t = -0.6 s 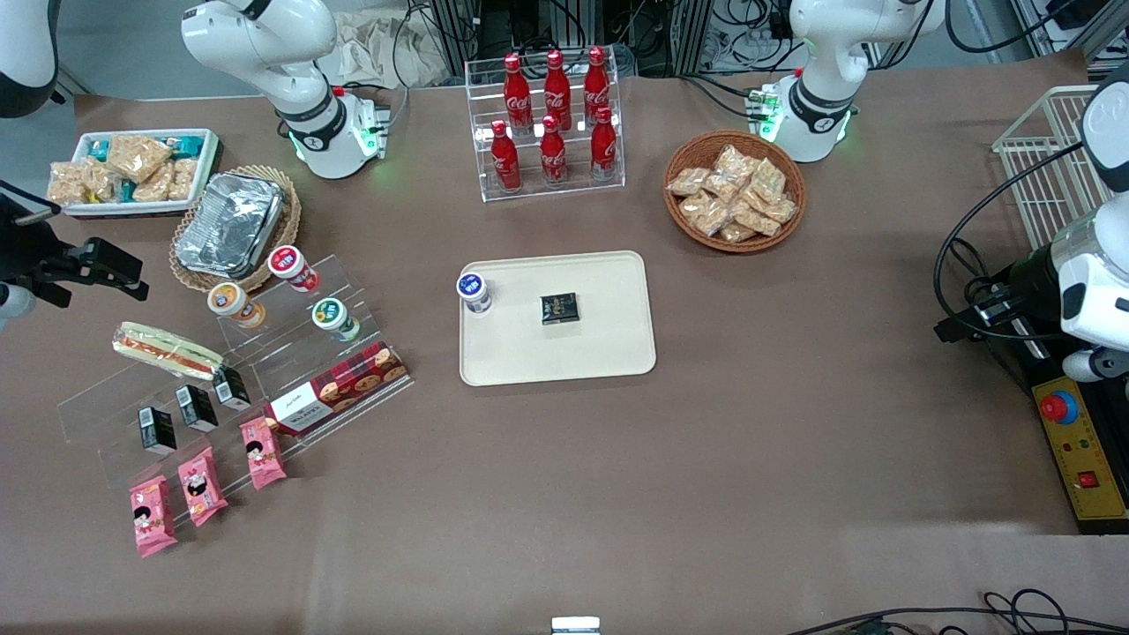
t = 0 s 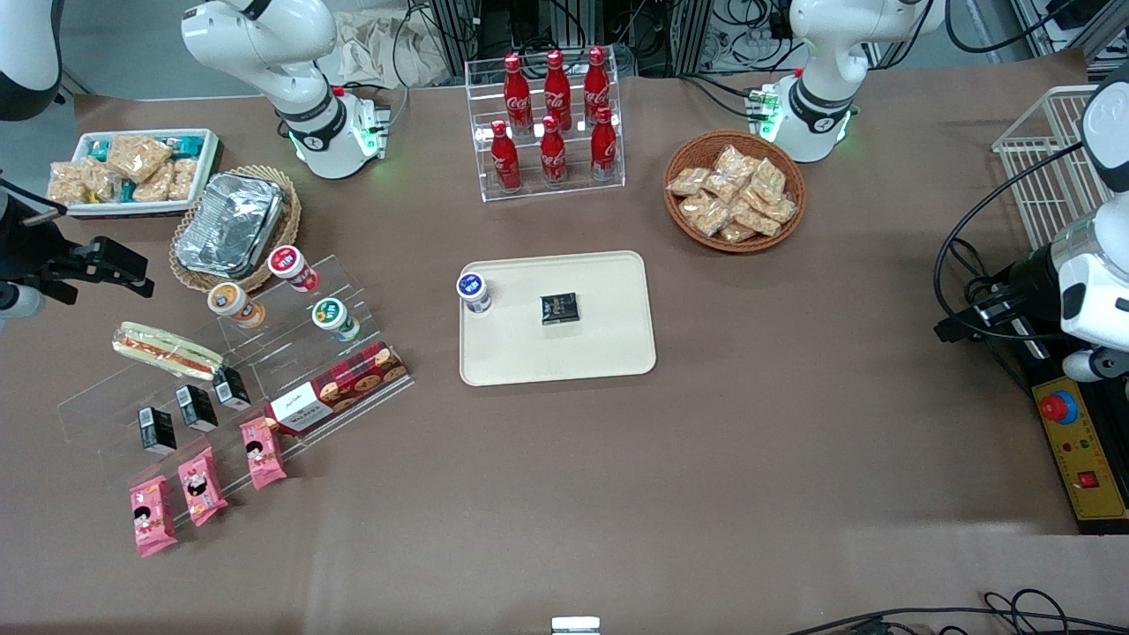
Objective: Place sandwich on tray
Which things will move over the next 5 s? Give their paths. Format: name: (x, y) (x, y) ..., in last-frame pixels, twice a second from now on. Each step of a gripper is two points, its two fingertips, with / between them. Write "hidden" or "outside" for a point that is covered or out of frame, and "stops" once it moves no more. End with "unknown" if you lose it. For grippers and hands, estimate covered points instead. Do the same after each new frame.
wrapped sandwich: (168, 349) (168, 349) (168, 349) (168, 351) (171, 355) (178, 362) (213, 389) (283, 404) (406, 399) (474, 385) (510, 367)
left gripper: (148, 266)/(153, 291) (150, 286)/(141, 320) (152, 305)/(129, 348) (154, 321)/(125, 367) (156, 332)/(134, 367) (163, 345)/(146, 372) (198, 373)/(180, 402) (275, 388)/(259, 416) (418, 383)/(405, 407) (494, 372)/(484, 394) (532, 358)/(524, 379)

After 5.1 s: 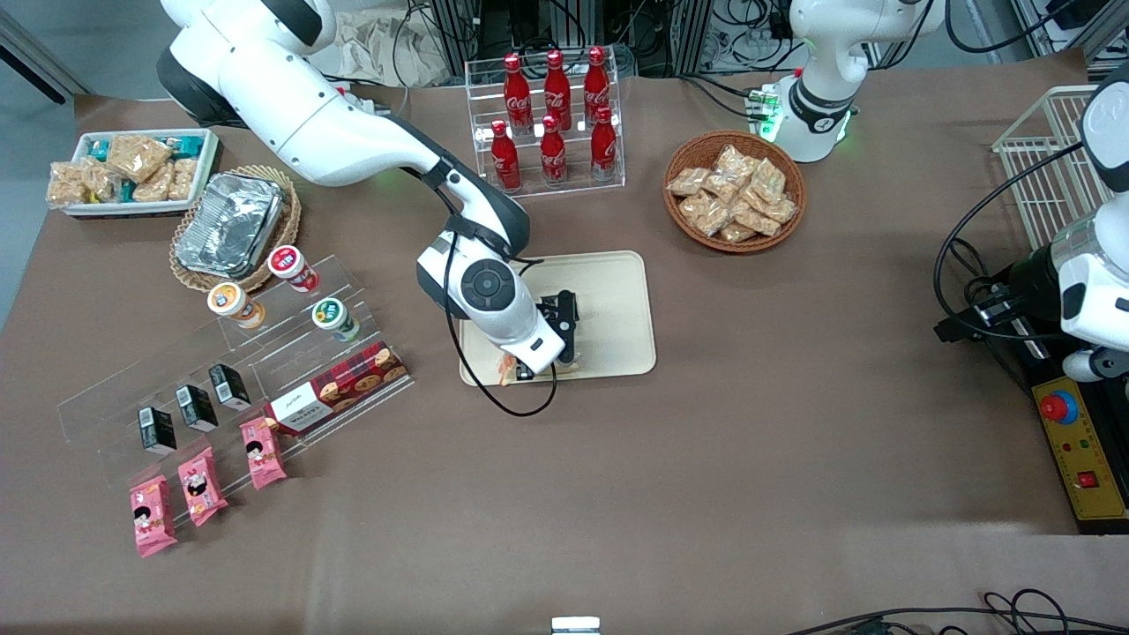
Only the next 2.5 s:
left gripper: (536, 356)/(529, 377) (497, 352)/(486, 371) (458, 349)/(442, 365) (403, 343)/(386, 358) (291, 333)/(282, 352) (179, 322)/(179, 345)

